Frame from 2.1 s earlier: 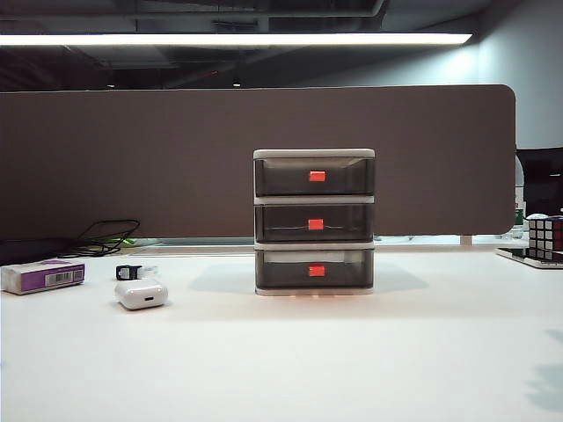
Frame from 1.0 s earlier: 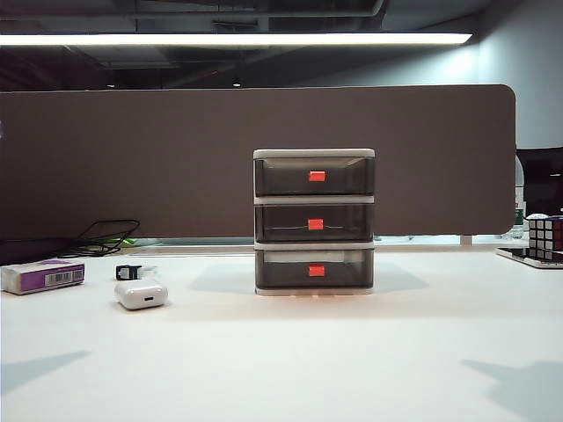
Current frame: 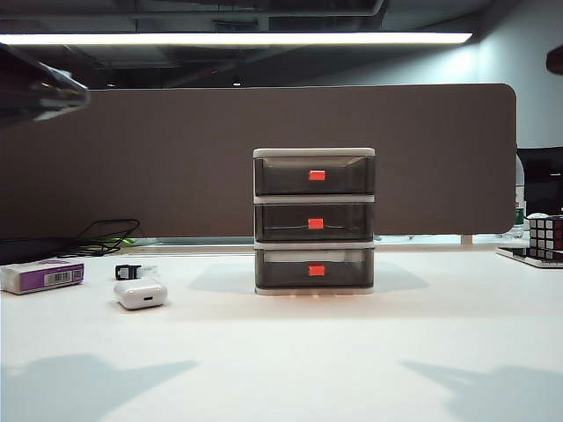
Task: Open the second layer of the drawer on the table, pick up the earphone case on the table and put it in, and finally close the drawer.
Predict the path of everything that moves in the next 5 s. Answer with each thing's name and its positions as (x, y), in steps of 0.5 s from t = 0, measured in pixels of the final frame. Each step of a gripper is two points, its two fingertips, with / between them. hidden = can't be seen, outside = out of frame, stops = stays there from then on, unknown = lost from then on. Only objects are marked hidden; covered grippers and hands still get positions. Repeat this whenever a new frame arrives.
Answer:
robot's left gripper: (86, 109)/(88, 107) (188, 85)/(191, 75) (223, 129)/(231, 106) (250, 136)/(270, 118) (298, 214)/(358, 200) (280, 227)/(337, 217) (302, 208)/(358, 207) (289, 232)/(344, 231) (285, 229)/(339, 228) (287, 226)/(333, 224) (278, 223)/(323, 220)
robot's right gripper: (547, 69)/(547, 69) (550, 6)/(550, 6) (494, 36)/(494, 36) (413, 61)/(413, 61) (358, 89)/(358, 89) (321, 105)/(321, 105) (304, 122)/(304, 122) (303, 123)/(303, 123) (302, 141)/(302, 141) (303, 142)/(303, 142) (307, 145)/(307, 145)

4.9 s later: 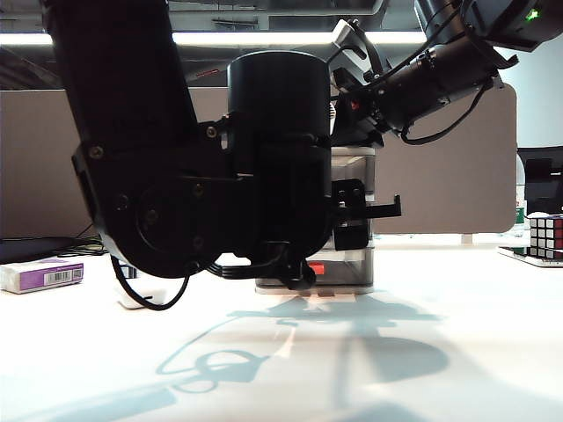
white three-drawer cabinet: (314, 222) (312, 221) (311, 221) (311, 220) (310, 220) (309, 220) (308, 220) (306, 221) (301, 222) stops
robot's left gripper: (278, 224)/(325, 222) (287, 221)/(323, 219) (294, 228)/(330, 227) (297, 224)/(321, 222) (297, 223)/(316, 221) (305, 224)/(308, 224) (309, 225)/(312, 224) (314, 221)/(317, 221) (316, 225)/(319, 225) (340, 231)/(343, 231) (363, 212)/(367, 211)

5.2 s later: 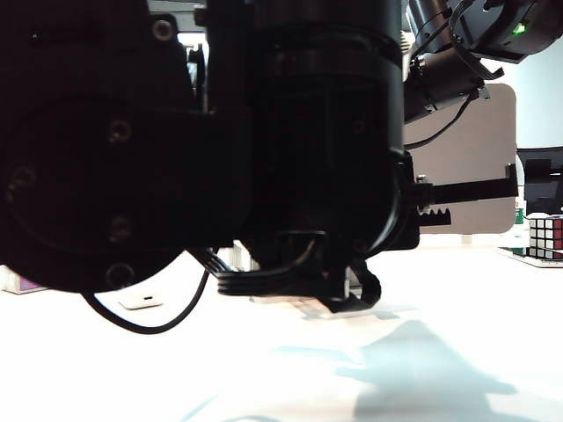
white earphone case: (141, 294) (141, 294) (141, 294) (141, 294) (141, 294) (141, 294) (141, 294) (141, 294) (141, 294) (141, 294) (148, 276)
robot's left gripper: (363, 212)/(367, 211) (335, 160)/(339, 160) (206, 105)/(209, 105) (94, 196)/(106, 193) (104, 271)/(140, 269) (109, 292)/(131, 309) (123, 296)/(143, 315) (131, 296)/(152, 312) (139, 295)/(161, 308) (143, 298)/(157, 306) (139, 296)/(153, 303)

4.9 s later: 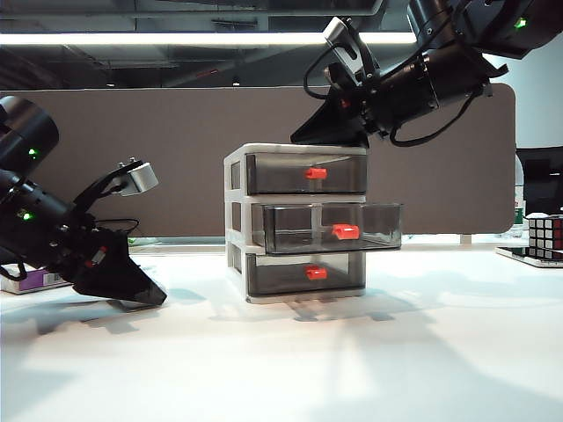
white earphone case: (141, 294) (169, 229) (213, 200) (255, 144) (282, 131) (287, 130) (288, 130) (288, 138) (296, 210) (298, 233) (298, 236)
robot's left gripper: (143, 298)/(157, 306) (164, 227)/(178, 234) (220, 201)/(235, 207) (267, 151)/(285, 154) (284, 139)/(304, 142) (292, 138)/(314, 142) (291, 135)/(313, 139) (287, 142)/(310, 149) (290, 145)/(320, 153) (325, 86)/(328, 85) (335, 205)/(337, 205)

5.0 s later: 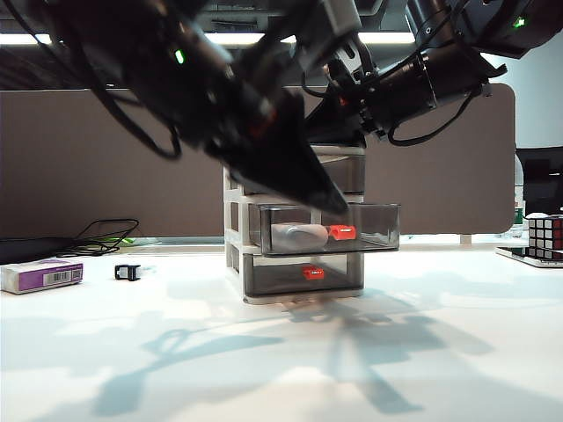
white earphone case: (298, 236) (287, 234) (283, 231) (278, 231) stops
translucent second drawer with red handle: (320, 227) (311, 225) (302, 223) stops
robot's left gripper: (338, 212)/(339, 212) (314, 245)/(315, 245) (297, 217)/(299, 218) (283, 222)/(285, 223) (257, 99)/(259, 100) (106, 59)/(108, 59) (12, 71)/(14, 71) (15, 108)/(18, 108) (23, 145)/(25, 145) (22, 147)/(25, 147) outside
robot's right gripper: (288, 147)/(288, 147) (289, 147)/(289, 147) (289, 147)/(289, 147) (289, 147)/(289, 147) (292, 144)/(292, 144) (338, 64)/(338, 64) (402, 84)/(402, 85) (461, 157)/(461, 157) (506, 186)/(506, 186) (527, 200)/(527, 200) outside

